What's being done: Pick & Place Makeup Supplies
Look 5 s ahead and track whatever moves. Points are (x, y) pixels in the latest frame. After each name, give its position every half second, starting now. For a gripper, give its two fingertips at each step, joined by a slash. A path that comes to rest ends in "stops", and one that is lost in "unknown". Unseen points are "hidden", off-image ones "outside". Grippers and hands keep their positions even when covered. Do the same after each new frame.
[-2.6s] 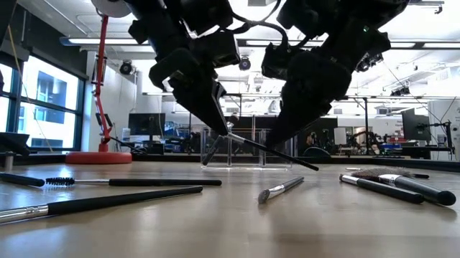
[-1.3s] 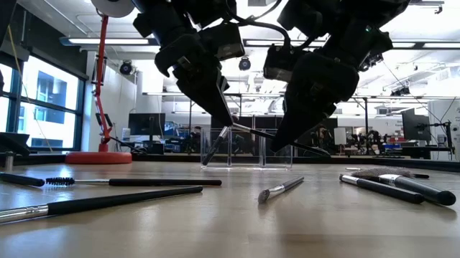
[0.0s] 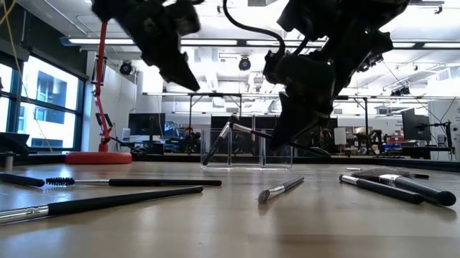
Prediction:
small thin makeup brush: (277, 138) (249, 107) (250, 77) (271, 84) (270, 101) (272, 136) (272, 143) stops
robot's left gripper: (196, 89)/(194, 84) (152, 80)/(149, 72) (150, 75)/(149, 68) (154, 74)/(155, 68) (153, 75)/(155, 69) (153, 75)/(155, 69) (153, 75)/(155, 69) (153, 74)/(154, 67) (143, 68)/(142, 59) (136, 61)/(134, 52) (80, 98)/(72, 87)
robot's right gripper: (272, 147)/(272, 147) (234, 100)/(235, 100) (244, 81)/(245, 81) (269, 88)/(269, 88) (261, 102)/(261, 102) (262, 108)/(263, 110) (263, 82)/(264, 84) (281, 68)/(281, 68) (290, 61)/(290, 61) (300, 88)/(300, 88) (309, 101)/(309, 101)

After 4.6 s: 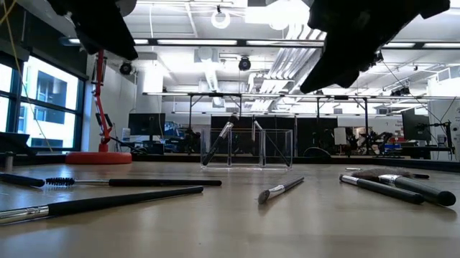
black spoolie brush: (134, 182) (134, 182) (134, 182) (134, 182) (134, 182) (124, 179) (139, 146) (161, 126) (180, 117) (187, 134) (213, 110)
robot's left gripper: (134, 57)/(132, 46) (70, 113)/(61, 104) (54, 166)/(43, 166) (65, 178)/(57, 181) (66, 183)/(57, 187) (58, 184)/(58, 184) (78, 141)/(78, 141) (123, 111)/(123, 111) (123, 111)/(123, 111) (138, 109)/(136, 107) (132, 53)/(132, 51)
robot's right gripper: (303, 89)/(303, 89) (314, 101)/(314, 101) (319, 100)/(319, 100) (315, 93)/(314, 94) (299, 67)/(293, 74) (241, 91)/(237, 97) (215, 115)/(209, 118) (219, 123)/(213, 123) (217, 125)/(217, 125) (227, 135)/(227, 135) (280, 144)/(279, 143)

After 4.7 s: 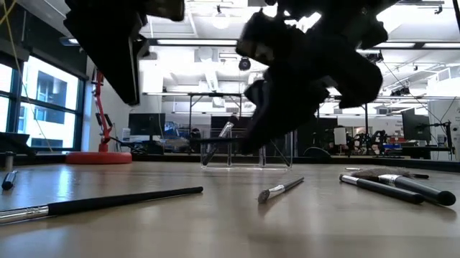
black spoolie brush: (190, 141) (229, 89) (269, 36) (275, 12) hidden hidden hidden hidden hidden hidden hidden
robot's left gripper: (135, 104)/(132, 101) (122, 54)/(123, 51) (188, 90)/(190, 87) (255, 8)/outside outside outside outside outside outside outside outside
robot's right gripper: (245, 148)/(245, 148) (301, 133)/(301, 133) (288, 38)/(288, 39) (277, 9)/(277, 10) outside outside (274, 6)/(274, 7) (274, 5)/(274, 6) outside/(273, 1) outside (272, 4)/(272, 5)

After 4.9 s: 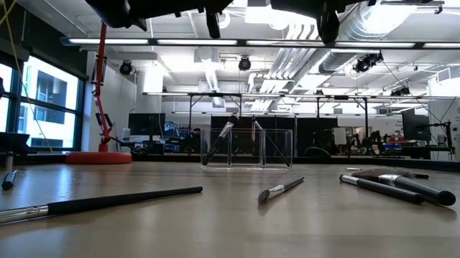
black spoolie brush: hidden hidden hidden hidden hidden hidden (270, 6) (264, 36) (248, 80) (243, 103) (241, 114)
robot's left gripper: outside outside outside outside outside outside outside (259, 15)/(259, 14) (246, 64)/(246, 63) (247, 96)/(247, 96) (245, 101)/(248, 98)
robot's right gripper: (272, 4)/(272, 5) (272, 5)/(272, 6) (272, 6)/(272, 7) (272, 6)/(273, 7) (273, 8)/(273, 8) (273, 8)/(273, 9) (273, 12)/(274, 16) (277, 27)/(281, 40) (305, 87)/(312, 91) (307, 107)/(310, 108) (301, 105)/(304, 107)

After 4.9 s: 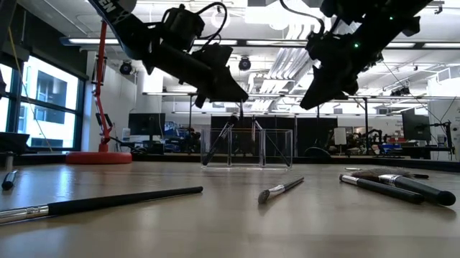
black spoolie brush: (241, 111) (239, 125) (237, 134) stops
large fluffy makeup brush: (404, 185) (404, 185) (404, 185) (404, 185) (404, 185) (404, 185) (404, 185) (404, 185) (403, 183) (403, 181) (379, 148)
robot's left gripper: (246, 99)/(248, 97) (244, 101)/(248, 98) (260, 69)/(262, 64) (248, 83)/(249, 82) (194, 131)/(194, 131) (172, 123)/(172, 123) (161, 128)/(161, 128) (162, 126)/(162, 126) (161, 125)/(161, 125) (160, 125)/(160, 125) (178, 116)/(178, 116)
robot's right gripper: (302, 106)/(305, 108) (299, 104)/(303, 106) (299, 104)/(303, 106) (296, 101)/(300, 104) (288, 83)/(288, 83) (309, 85)/(309, 85) (407, 112)/(415, 111) (400, 170)/(428, 171) (390, 183)/(416, 183) (391, 186)/(399, 186) (377, 156)/(382, 156)

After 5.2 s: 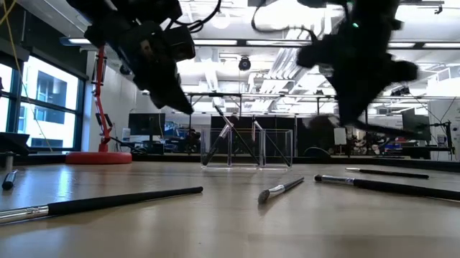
large fluffy makeup brush: (364, 128) (310, 87) (291, 84) (277, 94) (266, 104) (267, 110) (267, 130) stops
robot's left gripper: (191, 111)/(191, 111) (214, 94)/(214, 94) (215, 94)/(215, 94) (216, 93)/(216, 93) (215, 93)/(215, 93) (215, 93)/(215, 93) (215, 93)/(215, 93) (215, 93)/(215, 93) (215, 93)/(215, 93) (204, 97)/(204, 97) (159, 97)/(159, 97)
robot's right gripper: (346, 124)/(350, 124) (305, 87)/(307, 88) (287, 76)/(288, 78) (270, 86)/(271, 87) (266, 97)/(267, 99) (267, 100)/(268, 101) (268, 104)/(270, 105) (267, 98)/(269, 100) (269, 76)/(270, 79) (271, 82)/(271, 84) (273, 81)/(273, 81)

